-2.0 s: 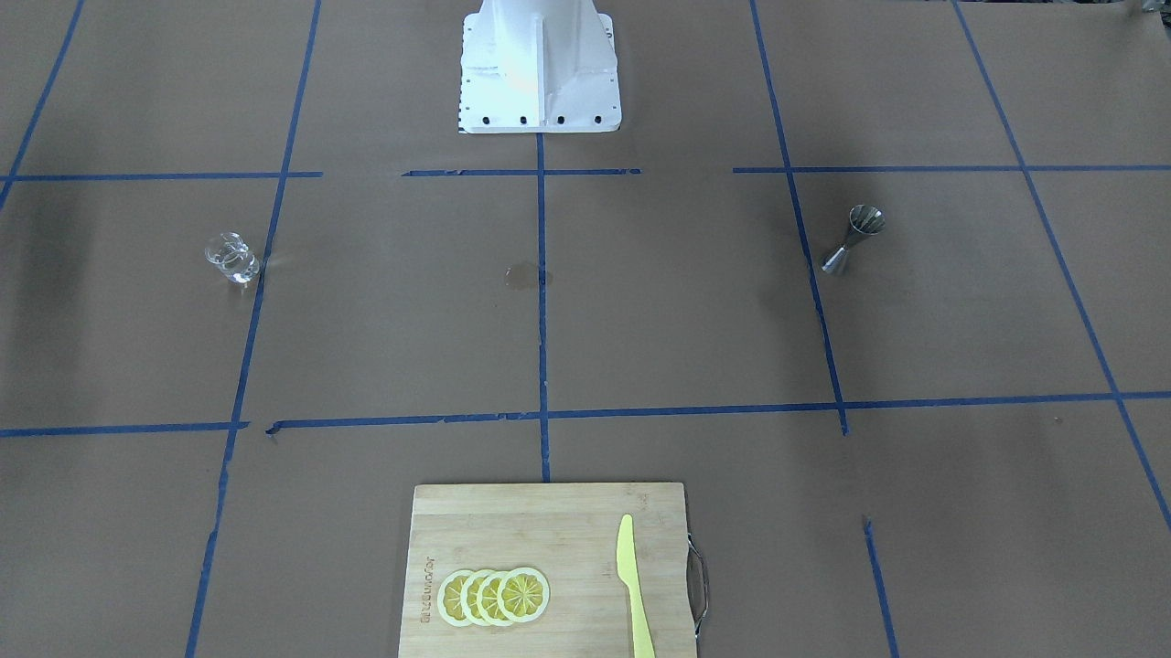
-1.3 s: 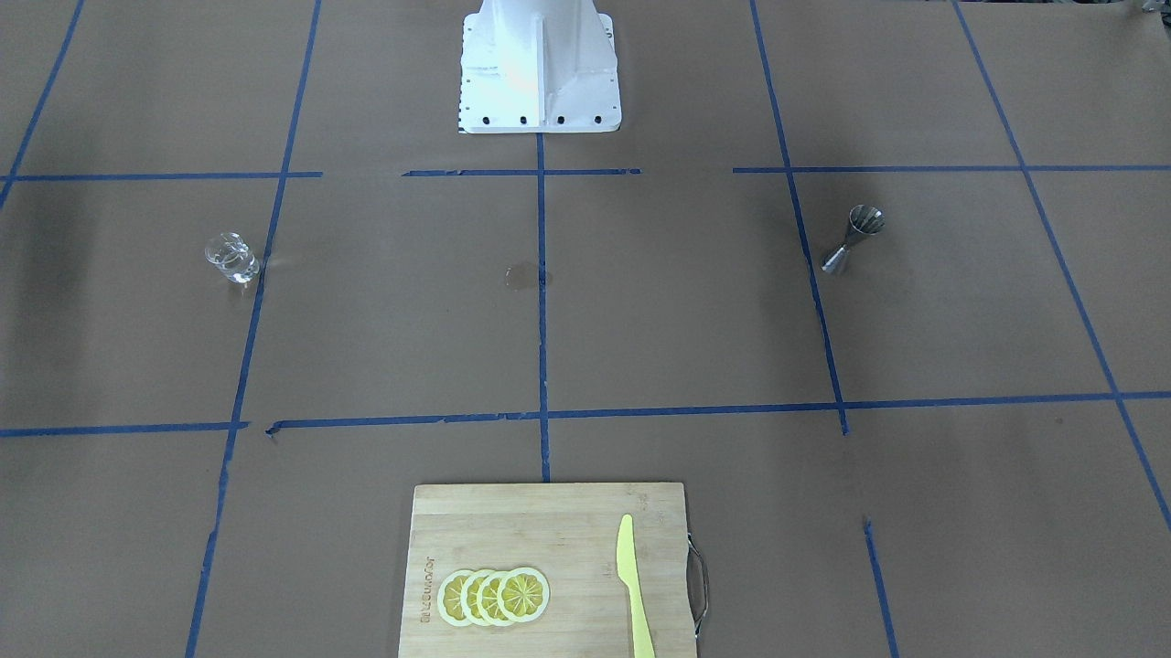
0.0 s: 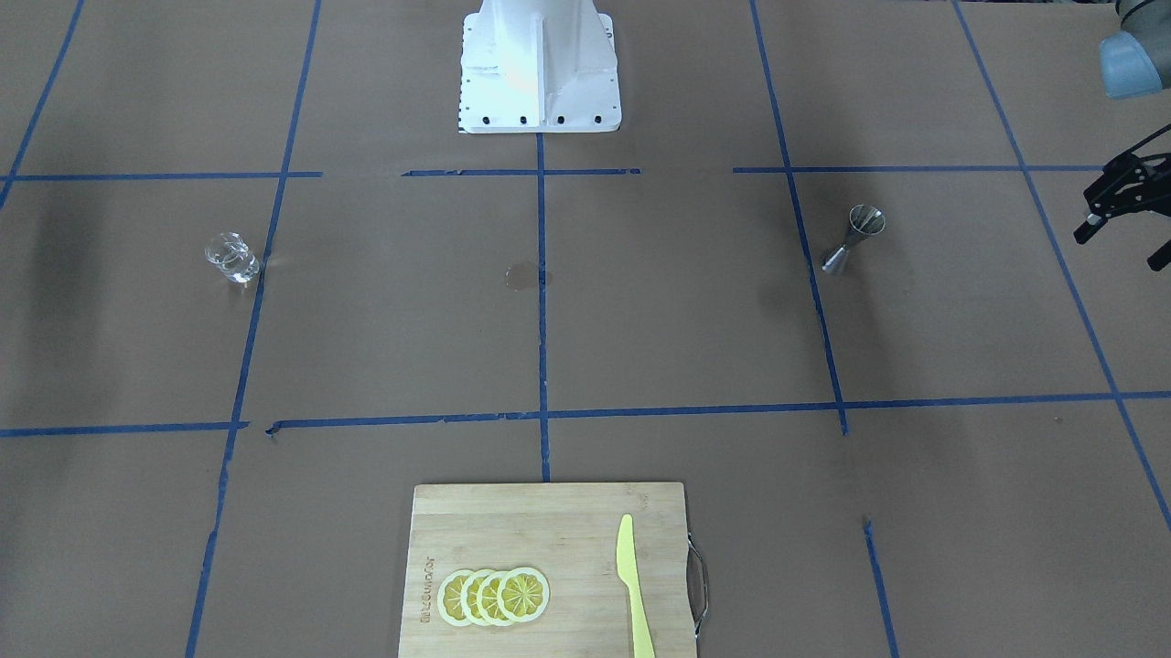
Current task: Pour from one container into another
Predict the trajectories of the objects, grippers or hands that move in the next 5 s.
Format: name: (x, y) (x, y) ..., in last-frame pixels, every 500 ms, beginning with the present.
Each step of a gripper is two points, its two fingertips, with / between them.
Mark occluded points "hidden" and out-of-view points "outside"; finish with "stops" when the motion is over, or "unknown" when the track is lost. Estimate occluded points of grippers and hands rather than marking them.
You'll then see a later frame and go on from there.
robot's left gripper: (1151, 267)/(1082, 242) (1062, 251)/(1001, 222) (999, 246)/(937, 217) (974, 222)/(916, 190) (928, 216)/(873, 190) (917, 204)/(860, 183) (883, 206)/(824, 189) (860, 218)/(803, 202) (889, 234)/(831, 222) (897, 241)/(839, 230) (891, 244)/(833, 233)

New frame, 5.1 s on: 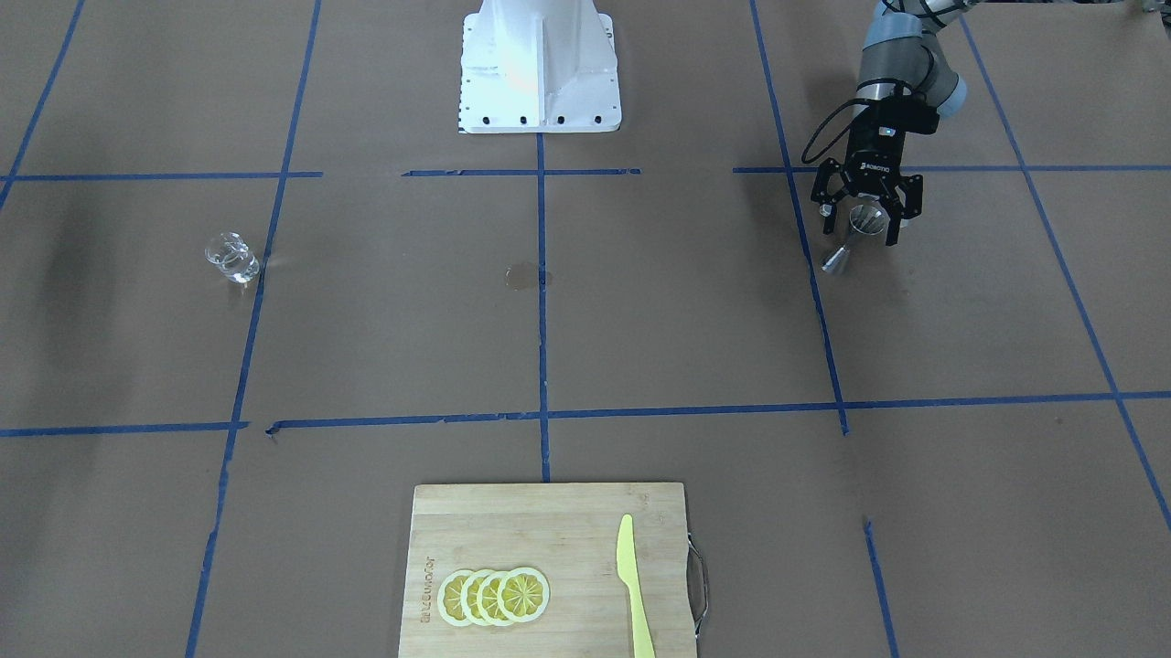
steel jigger: (853, 238) (853, 238) (853, 238) (853, 238) (853, 238) (858, 242) (858, 242) (846, 235) (834, 228) stops
robot's left gripper: (888, 245)/(830, 234) (880, 249)/(825, 239) (880, 252)/(830, 243) (878, 253)/(828, 245) (874, 256)/(828, 249) (862, 262)/(847, 260) (860, 264)/(846, 262) (837, 254)/(823, 249) (825, 248)/(812, 243) stops
robot's right gripper: outside outside outside outside outside outside outside (88, 324)/(11, 354) (184, 269)/(116, 296) (252, 228)/(183, 246) (276, 198)/(208, 207)

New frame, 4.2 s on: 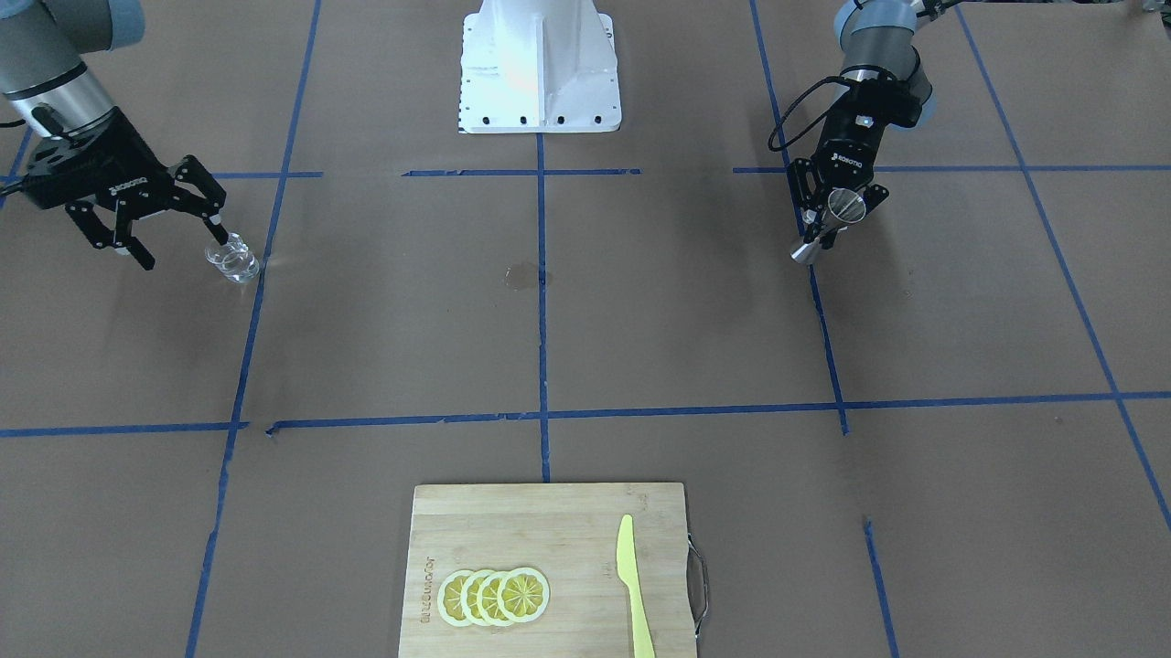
small clear glass cup: (232, 258) (232, 258) (232, 258) (232, 258) (232, 258) (232, 258) (232, 258) (232, 258) (233, 258) (237, 257) (260, 251)
robot's right gripper: (223, 244)/(154, 267) (269, 213)/(200, 225) (272, 203)/(207, 211) (272, 220)/(209, 227) (272, 232)/(209, 238) (271, 239)/(209, 244) (267, 250)/(205, 254) (259, 261)/(196, 263) (274, 268)/(214, 270) (262, 276)/(221, 277) (266, 276)/(230, 277)

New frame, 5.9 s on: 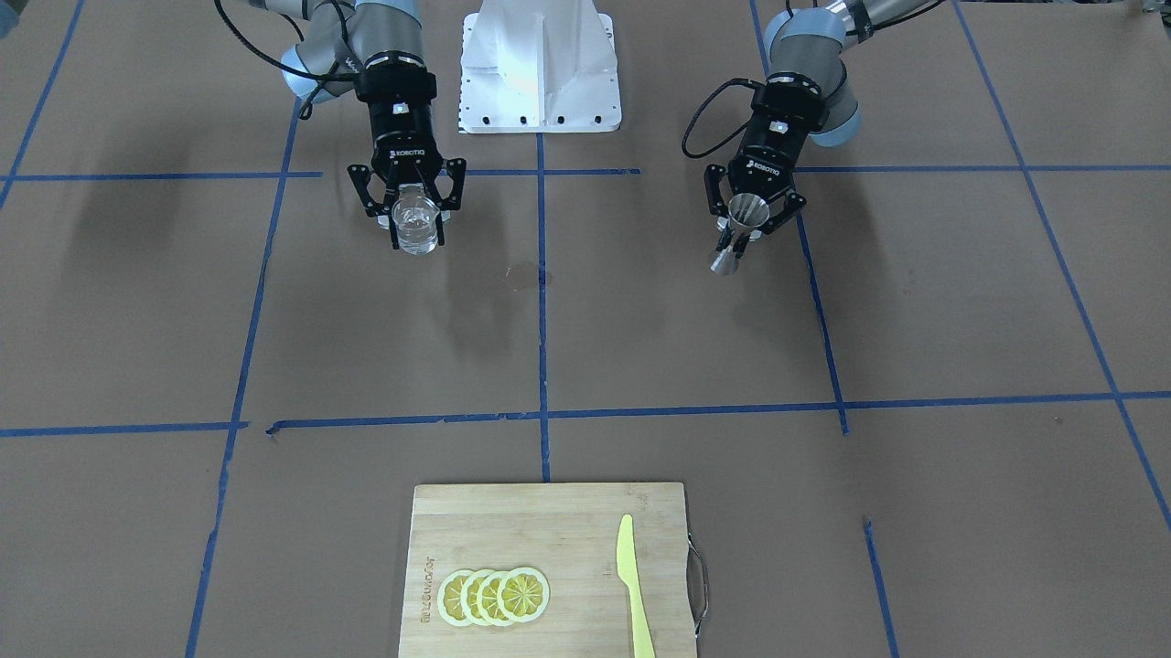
steel jigger: (739, 232) (647, 248) (600, 253) (566, 256) (557, 254) (549, 253) (543, 252) stops
small clear glass cup: (415, 221) (470, 199) (499, 193) (519, 191) (514, 195) (510, 200) (506, 202) (504, 200) stops
robot's left gripper: (737, 256)/(722, 251) (647, 275)/(632, 269) (597, 279)/(584, 272) (567, 284)/(554, 276) (556, 283)/(543, 275) (546, 279)/(532, 270) (541, 278)/(528, 269) stops
robot's right gripper: (437, 244)/(397, 248) (496, 220)/(455, 223) (510, 222)/(466, 223) (541, 213)/(499, 216) (536, 220)/(494, 221) (524, 228)/(484, 227) (515, 232)/(477, 228) (511, 230)/(475, 224) (508, 228)/(474, 220) stops

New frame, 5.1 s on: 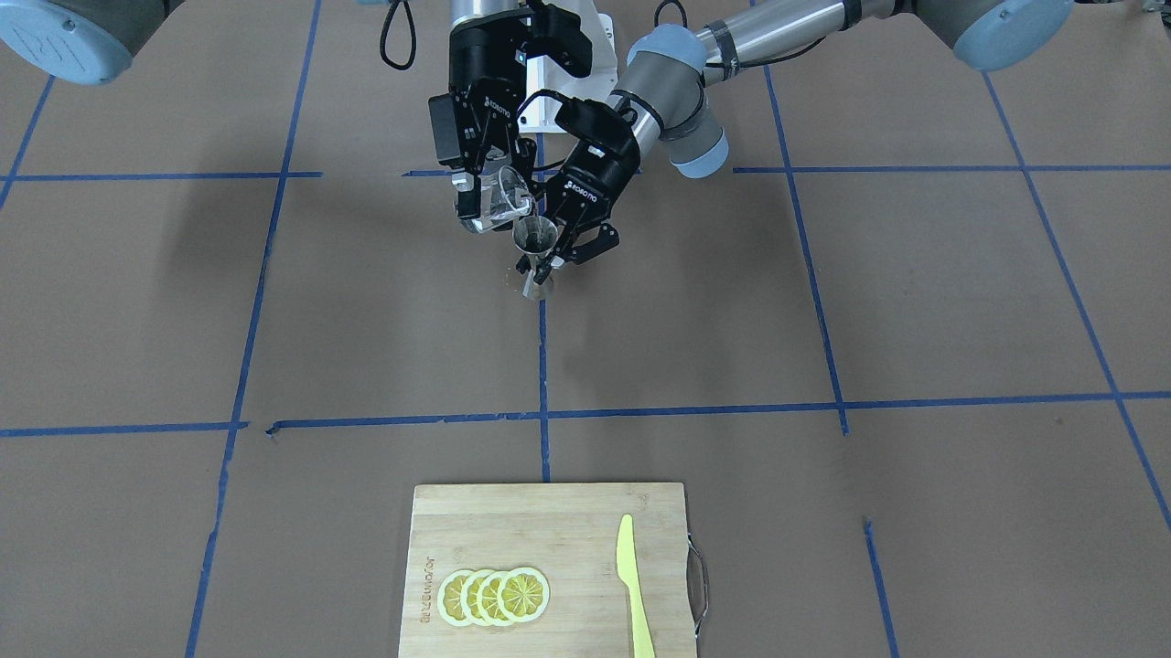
steel jigger: (536, 254) (536, 254) (537, 254) (539, 252) (588, 253) (666, 262) (771, 277) (902, 269) (935, 279) stops
small clear glass cup: (498, 196) (498, 194) (489, 192) (461, 187) (392, 212) (330, 239) (283, 264) stops
robot's left gripper: (535, 281)/(522, 273) (535, 281)/(521, 273) (534, 281)/(520, 272) (537, 280)/(523, 271) (584, 279)/(570, 271) (650, 290)/(634, 283) (771, 303)/(756, 298) (903, 292)/(888, 289) (939, 299)/(925, 297) (936, 302)/(921, 300) (933, 301)/(905, 297)
robot's right gripper: (500, 228)/(471, 217) (497, 228)/(468, 216) (500, 224)/(467, 213) (489, 216)/(444, 211) (421, 233)/(374, 234) (340, 268)/(295, 268) (306, 289)/(262, 286) stops

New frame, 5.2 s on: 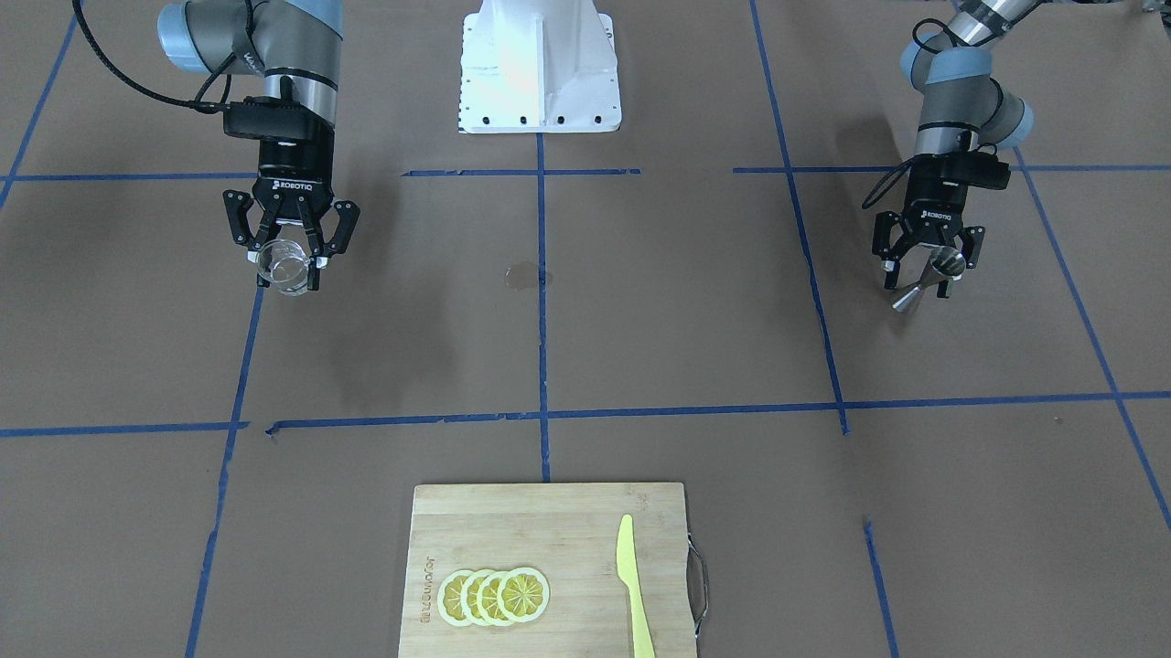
small clear glass cup: (285, 267) (288, 266) (290, 265) (294, 265) (298, 265) (300, 273) (300, 289) (295, 304) (276, 316) stops
robot's left gripper: (940, 298)/(894, 291) (948, 293)/(888, 283) (964, 280)/(904, 269) (943, 263)/(886, 246) (967, 230)/(910, 210) (1007, 214)/(948, 195) (1113, 236)/(1044, 223) (1160, 248)/(1089, 235) (1169, 249)/(1098, 237) stops
robot's right gripper: (309, 291)/(265, 288) (309, 291)/(266, 288) (315, 291)/(272, 288) (319, 289)/(276, 287) (320, 289)/(277, 286) (331, 297)/(290, 294) (336, 314)/(298, 310) (314, 329)/(278, 326) (296, 337)/(260, 337) (288, 338)/(252, 338) (285, 341)/(249, 340)

